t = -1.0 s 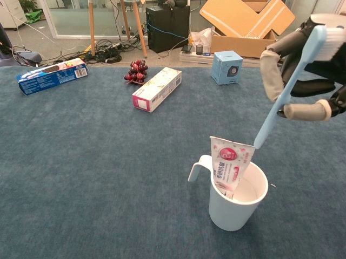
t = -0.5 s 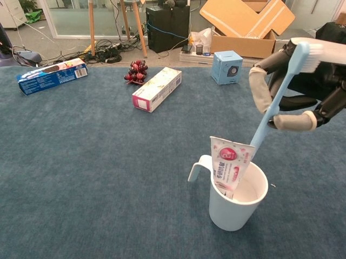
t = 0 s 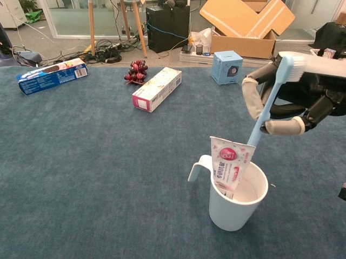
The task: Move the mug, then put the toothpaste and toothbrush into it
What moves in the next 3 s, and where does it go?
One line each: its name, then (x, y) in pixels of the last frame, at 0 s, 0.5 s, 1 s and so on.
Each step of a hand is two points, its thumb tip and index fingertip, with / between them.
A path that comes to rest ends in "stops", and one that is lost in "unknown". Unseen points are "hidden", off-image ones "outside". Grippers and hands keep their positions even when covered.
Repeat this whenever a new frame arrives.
light blue toothbrush: (266, 112) (256, 122) (236, 152) (224, 165) stops
five-fingered robot hand: (262, 128)/(258, 118) (254, 135)/(250, 126) (253, 141)/(239, 132) (264, 138)/(245, 126) (293, 127)/(275, 113) outside outside

